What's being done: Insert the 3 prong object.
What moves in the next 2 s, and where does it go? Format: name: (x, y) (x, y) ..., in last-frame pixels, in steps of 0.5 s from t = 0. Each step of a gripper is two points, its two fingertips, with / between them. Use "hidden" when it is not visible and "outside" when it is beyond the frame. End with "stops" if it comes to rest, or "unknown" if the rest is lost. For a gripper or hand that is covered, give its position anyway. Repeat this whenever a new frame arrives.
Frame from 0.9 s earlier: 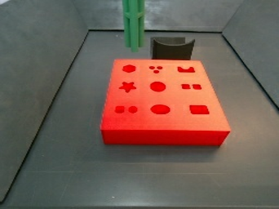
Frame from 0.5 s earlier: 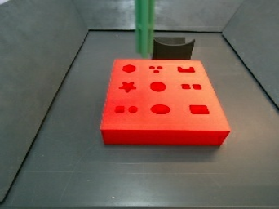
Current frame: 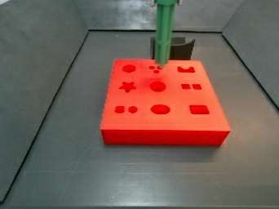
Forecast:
green three-prong peg: (164, 30) (166, 30) (162, 32) (160, 36) (160, 42)
robot gripper: (155, 4)/(178, 4) (157, 13)/(180, 13) (153, 16)/(176, 17) (150, 23)/(174, 24) (150, 31)/(174, 31)

